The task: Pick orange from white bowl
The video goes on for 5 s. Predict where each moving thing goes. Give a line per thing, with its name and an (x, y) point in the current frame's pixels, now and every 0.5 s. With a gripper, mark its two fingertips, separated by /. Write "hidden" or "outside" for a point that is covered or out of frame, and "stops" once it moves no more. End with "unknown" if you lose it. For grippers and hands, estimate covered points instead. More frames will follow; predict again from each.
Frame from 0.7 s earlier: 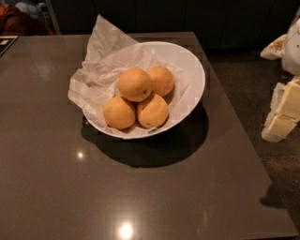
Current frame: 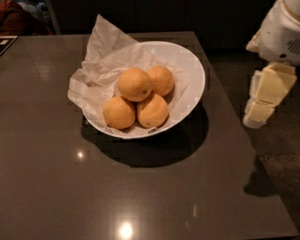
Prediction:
robot gripper: (252, 124)/(247, 48) (236, 116)/(233, 43) (221, 107)/(219, 37) (201, 101)/(201, 35) (173, 101)/(174, 39) (150, 101)/(151, 44) (140, 101)/(142, 50) (135, 99)/(138, 56) (135, 99)/(138, 58) (136, 101)/(139, 61) (138, 104)/(140, 66)

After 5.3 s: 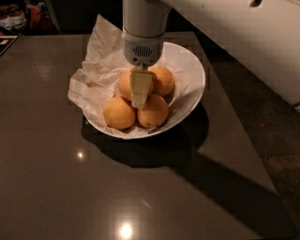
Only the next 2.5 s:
orange: (135, 84) (135, 84) (137, 80) (142, 74) (146, 70) (151, 66)
robot gripper: (138, 105)/(140, 68) (137, 102)/(139, 72) (141, 99)/(143, 67) (146, 96)/(149, 61) (151, 97)/(153, 55) (156, 97)/(157, 50)

